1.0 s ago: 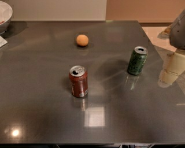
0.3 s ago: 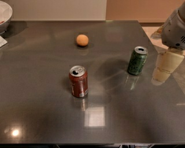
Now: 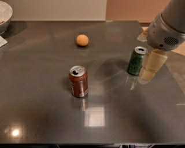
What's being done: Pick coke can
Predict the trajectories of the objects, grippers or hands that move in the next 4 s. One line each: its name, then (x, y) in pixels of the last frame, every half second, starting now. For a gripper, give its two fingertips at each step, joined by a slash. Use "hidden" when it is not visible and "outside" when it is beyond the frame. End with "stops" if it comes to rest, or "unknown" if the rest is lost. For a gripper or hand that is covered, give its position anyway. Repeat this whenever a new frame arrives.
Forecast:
red coke can: (79, 82) (79, 82) (79, 82) (79, 82) (79, 82) (79, 82) (79, 82) (79, 77) (80, 67)
robot gripper: (142, 82)/(138, 38) (123, 84)/(120, 42) (108, 90)/(104, 48) (97, 96)/(92, 53) (90, 99)/(86, 56) (84, 96)/(82, 59) (78, 88)/(79, 67) (78, 83)/(79, 62) (80, 72)/(81, 51)

